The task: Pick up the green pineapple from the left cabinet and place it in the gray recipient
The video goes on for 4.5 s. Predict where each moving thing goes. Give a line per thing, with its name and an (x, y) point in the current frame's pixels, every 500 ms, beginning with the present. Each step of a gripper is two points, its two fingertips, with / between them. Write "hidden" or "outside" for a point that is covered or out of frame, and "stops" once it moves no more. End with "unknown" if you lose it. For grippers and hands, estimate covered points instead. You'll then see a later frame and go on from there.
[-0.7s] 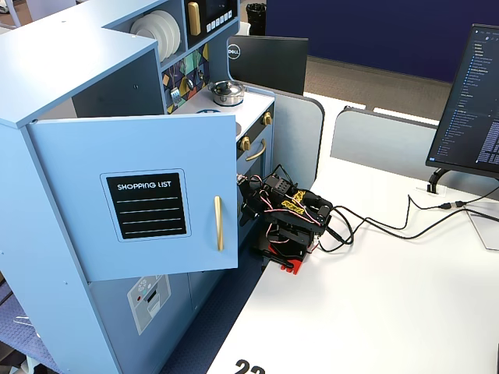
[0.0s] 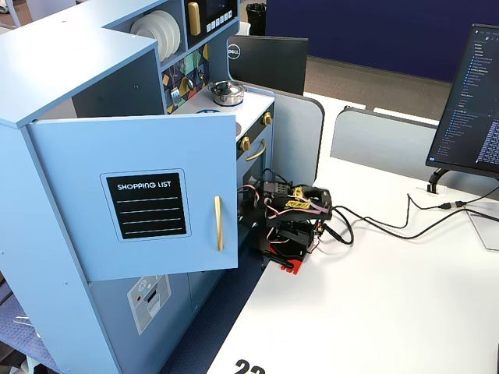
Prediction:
black robot gripper: (225, 238)/(229, 240) (207, 225)/(212, 221) (189, 211)/(195, 202) (177, 199)/(183, 185) (188, 187)/(193, 176) (199, 175)/(203, 166) (188, 134)/(193, 126) (192, 134)/(197, 126) (205, 161)/(209, 150) (213, 178)/(217, 165)

